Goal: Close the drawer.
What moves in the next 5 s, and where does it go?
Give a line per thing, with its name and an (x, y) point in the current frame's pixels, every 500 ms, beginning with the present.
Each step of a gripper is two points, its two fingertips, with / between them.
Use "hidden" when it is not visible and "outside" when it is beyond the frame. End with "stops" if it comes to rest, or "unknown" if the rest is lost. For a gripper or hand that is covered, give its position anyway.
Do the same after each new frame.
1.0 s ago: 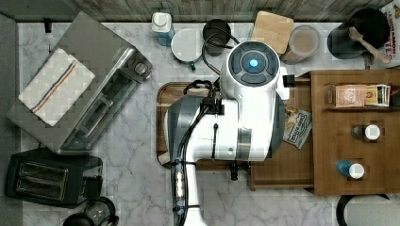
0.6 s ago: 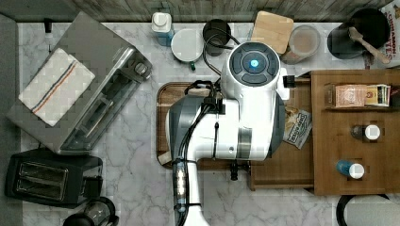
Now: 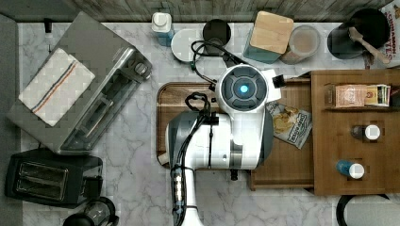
wooden drawer with black handle: (285, 133) (285, 133) (285, 133) (285, 133) (285, 133) (285, 133) (291, 133) (307, 133) (335, 132) (342, 132) (346, 132)
gripper: (234, 101)/(228, 98) (214, 108)/(209, 106) (202, 113)/(197, 113) (204, 127)/(199, 127) (204, 131)/(199, 131) (214, 129)/(209, 130) (235, 129)/(230, 130) (250, 127)/(244, 128) (279, 121)/(274, 122) (290, 120)/(285, 121) (290, 120)/(285, 121)

